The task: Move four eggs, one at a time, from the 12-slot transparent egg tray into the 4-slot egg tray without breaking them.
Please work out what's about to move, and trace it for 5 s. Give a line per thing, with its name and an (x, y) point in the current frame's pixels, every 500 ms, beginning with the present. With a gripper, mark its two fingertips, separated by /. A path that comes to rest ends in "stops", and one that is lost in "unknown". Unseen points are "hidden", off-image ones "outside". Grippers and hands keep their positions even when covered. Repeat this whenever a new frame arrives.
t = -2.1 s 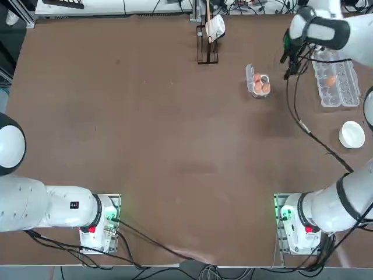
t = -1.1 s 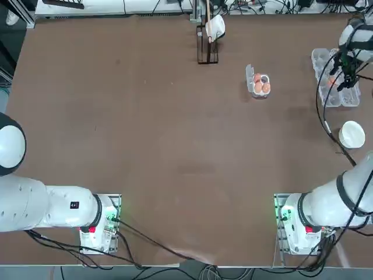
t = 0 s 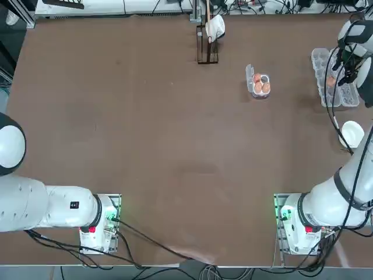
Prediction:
brown egg: (331, 81) (331, 81) (331, 81) (331, 81) (331, 81) (331, 81) (331, 81) (331, 81) (332, 77) (336, 60) (320, 56)
right gripper: (333, 70)/(339, 85) (332, 69)/(339, 85) (331, 70)/(337, 85) (329, 71)/(335, 86) (328, 73)/(334, 88) (328, 73)/(333, 88) (327, 74)/(333, 87) (327, 75)/(332, 87) (328, 71)/(332, 82) (333, 54)/(336, 66) (316, 50)/(321, 62)

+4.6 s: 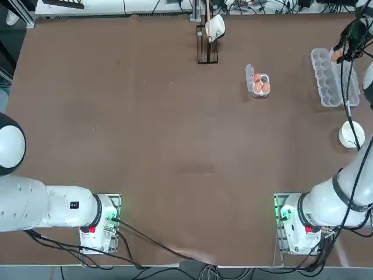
brown egg: (337, 55) (314, 56) (291, 57) (273, 62) (265, 70) (265, 75) stops
right gripper: (334, 50)/(337, 62) (310, 51)/(315, 62) (287, 51)/(293, 62) (269, 57)/(275, 66) (262, 64)/(268, 74) (262, 69)/(267, 79) (262, 72)/(267, 82) (262, 70)/(269, 82) (269, 62)/(277, 75) (287, 43)/(301, 54) (302, 34)/(321, 41)

